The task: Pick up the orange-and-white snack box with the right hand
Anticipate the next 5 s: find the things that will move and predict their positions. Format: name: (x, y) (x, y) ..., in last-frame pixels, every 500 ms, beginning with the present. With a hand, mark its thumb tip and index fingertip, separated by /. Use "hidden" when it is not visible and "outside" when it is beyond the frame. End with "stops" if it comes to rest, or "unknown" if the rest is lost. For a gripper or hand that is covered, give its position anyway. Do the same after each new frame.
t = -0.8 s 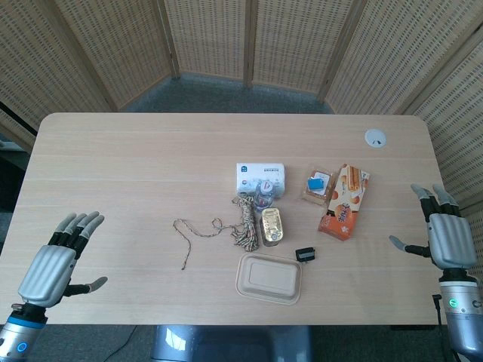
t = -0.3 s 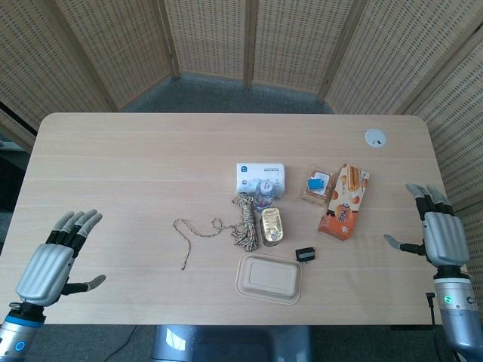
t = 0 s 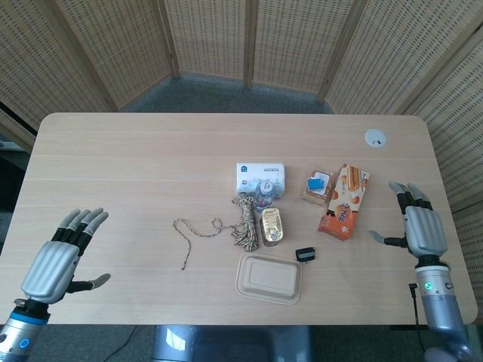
orange-and-white snack box: (345, 202) (345, 202) (345, 202) (345, 202) (347, 202) (358, 203) (364, 204) (364, 204) (366, 202) stops
right robot hand: (371, 232)/(389, 183) (340, 219)/(358, 176) (330, 218)/(349, 177) (322, 214)/(343, 177) (337, 214)/(365, 179) (370, 214)/(401, 181) (378, 218)/(411, 186) (359, 225)/(391, 195) (364, 224)/(396, 197) (371, 223)/(401, 195) (363, 221)/(389, 193)

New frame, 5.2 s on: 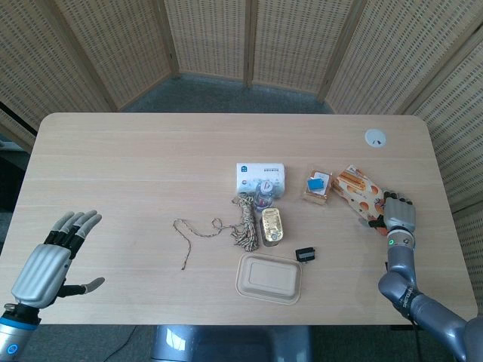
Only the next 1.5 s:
orange-and-white snack box: (368, 201) (371, 197) (381, 174) (397, 142)
right robot hand: (359, 219)/(385, 191) (369, 213)/(390, 192) (376, 195)/(404, 169) (386, 176)/(423, 137)

